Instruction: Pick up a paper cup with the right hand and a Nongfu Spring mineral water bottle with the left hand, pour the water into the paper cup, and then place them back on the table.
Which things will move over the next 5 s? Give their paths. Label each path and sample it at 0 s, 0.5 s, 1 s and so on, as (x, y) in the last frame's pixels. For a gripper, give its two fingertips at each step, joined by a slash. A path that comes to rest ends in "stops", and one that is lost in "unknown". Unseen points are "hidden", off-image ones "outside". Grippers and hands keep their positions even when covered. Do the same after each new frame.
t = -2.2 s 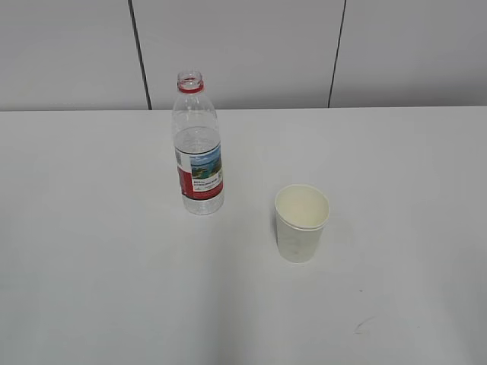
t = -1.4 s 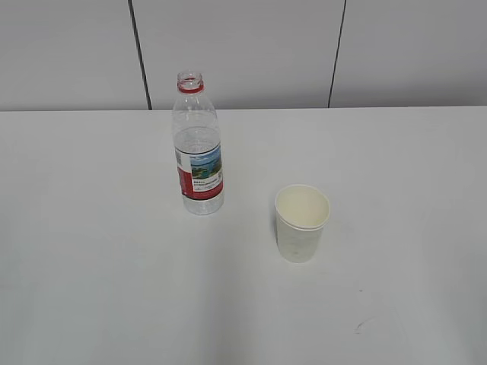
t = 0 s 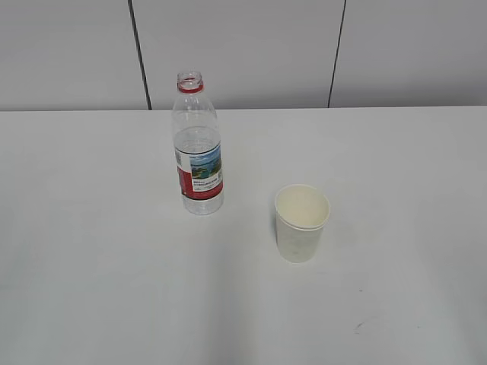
robot's left gripper: outside outside outside outside outside outside (13, 148)/(54, 157) (31, 159)/(70, 171) stops
robot's right gripper: outside outside outside outside outside (458, 175)/outside (414, 195)/(457, 173) (362, 245)/(393, 220) (338, 265)/(362, 236) (316, 253)/(336, 225) (296, 253)/(312, 224)

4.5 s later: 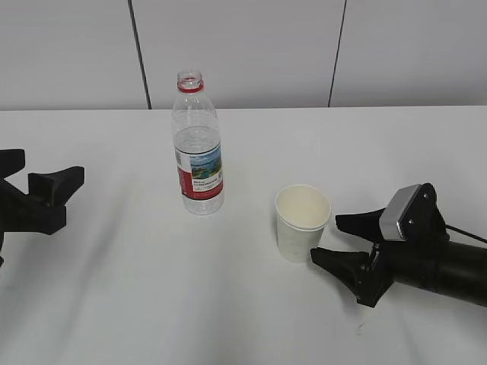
clear water bottle with red label: (198, 148) (198, 148) (198, 148) (198, 148) (198, 148) (198, 148) (198, 148) (198, 148) (197, 147) (193, 134) (191, 115)
white paper cup: (302, 223) (295, 223) (292, 219) (296, 202) (299, 185) (303, 179) (304, 179) (304, 177) (304, 176) (303, 180) (299, 186)
robot's left gripper: (32, 160)/(71, 173) (32, 160)/(71, 173) (32, 160)/(71, 172) (35, 161)/(74, 173) (94, 168)/(128, 182) (150, 154)/(182, 170) (172, 157)/(201, 172) (188, 162)/(214, 177) (199, 170)/(218, 182) (199, 171)/(213, 181) (188, 136)/(200, 149)
robot's right gripper: (317, 253)/(337, 226) (298, 253)/(314, 224) (283, 245)/(301, 216) (285, 240)/(299, 217) (289, 208)/(306, 186) (293, 201)/(311, 181) (293, 200)/(311, 180) (294, 200)/(311, 180) (293, 199)/(312, 181) (293, 191)/(311, 172) (291, 207)/(306, 187)

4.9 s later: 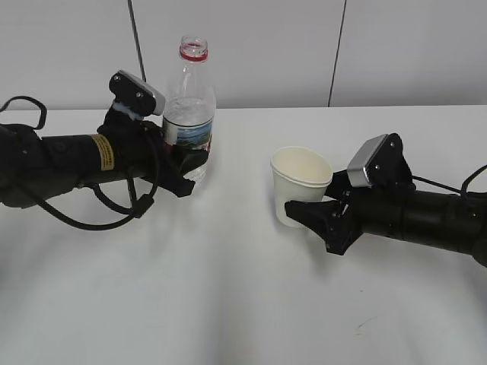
clear water bottle with red label: (188, 116) (201, 111) (209, 102) (211, 89) (205, 93) (203, 98) (204, 103) (210, 105) (208, 106) (206, 106) (205, 108)
white paper cup: (300, 186) (298, 184) (296, 178) (294, 167) (285, 171) (283, 178) (281, 183) (280, 186) (280, 186) (279, 191) (279, 192)
robot's left gripper: (189, 143)/(202, 154) (189, 130)/(199, 146) (186, 108)/(194, 126) (190, 90)/(195, 110) (184, 89)/(187, 110) (183, 84)/(183, 105) (187, 81)/(184, 103) (192, 81)/(189, 102) (191, 80)/(188, 101) (189, 79)/(185, 100) (189, 79)/(183, 99)
robot's right gripper: (291, 207)/(307, 186) (289, 204)/(304, 186) (290, 198)/(304, 179) (287, 184)/(301, 167) (280, 189)/(292, 171) (278, 193)/(289, 175) (278, 205)/(287, 186) (278, 206)/(287, 187) (278, 206)/(287, 187) (278, 211)/(287, 191) (278, 212)/(286, 192)

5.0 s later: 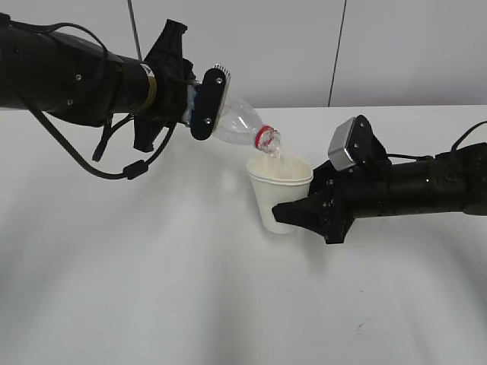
clear water bottle with red label: (205, 108) (204, 108) (204, 108) (204, 108) (204, 108) (207, 103) (207, 91) (186, 74) (168, 90) (175, 120) (181, 142)
white paper cup: (279, 192) (279, 193) (279, 193) (279, 194) (279, 194) (280, 185) (282, 169) (297, 130) (306, 137) (312, 143) (312, 151)
robot's left gripper: (189, 79)/(183, 99) (189, 78)/(183, 98) (190, 78)/(184, 98) (190, 78)/(184, 98) (190, 78)/(184, 98) (190, 77)/(184, 98) (185, 88)/(188, 110) (171, 99)/(183, 113) (169, 116)/(183, 127) (183, 145)/(196, 154) (190, 166)/(202, 175)
robot's right gripper: (278, 212)/(286, 192) (277, 213)/(285, 192) (276, 211)/(284, 190) (278, 212)/(285, 192) (278, 213)/(286, 192) (278, 209)/(286, 189) (278, 189)/(288, 170) (288, 148)/(304, 132) (296, 153)/(314, 140) (301, 157)/(320, 146) (302, 166)/(320, 154)

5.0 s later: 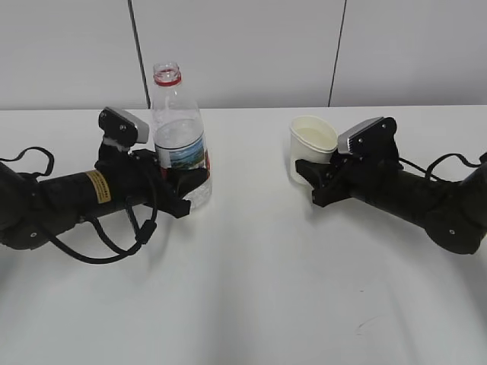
clear water bottle with red label: (181, 141) (183, 150) stops
white paper cup: (312, 151) (312, 155) (314, 154) (315, 157) stops
robot's left gripper: (189, 164)/(202, 173) (192, 174)/(204, 182) (194, 175)/(206, 185) (194, 175)/(207, 185) (189, 179)/(208, 195) (145, 184)/(167, 198) (60, 152)/(89, 158) outside/(15, 166) outside outside outside
robot's right gripper: (302, 165)/(320, 154) (302, 169)/(320, 158) (302, 168)/(324, 156) (303, 174)/(325, 162) (301, 177)/(330, 163) (329, 186)/(364, 176) (401, 163)/(441, 163) (416, 181)/(456, 181) (456, 189)/outside (451, 181)/outside (472, 200)/outside

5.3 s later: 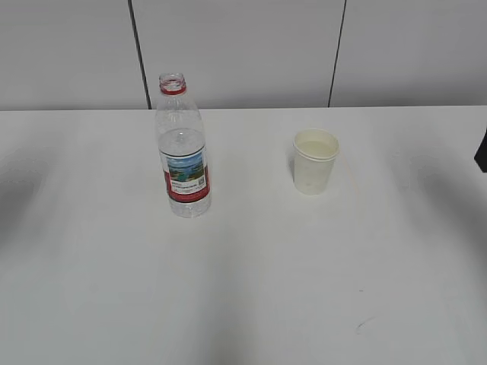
robot's right gripper: (485, 162)/outside outside outside outside outside outside outside stops

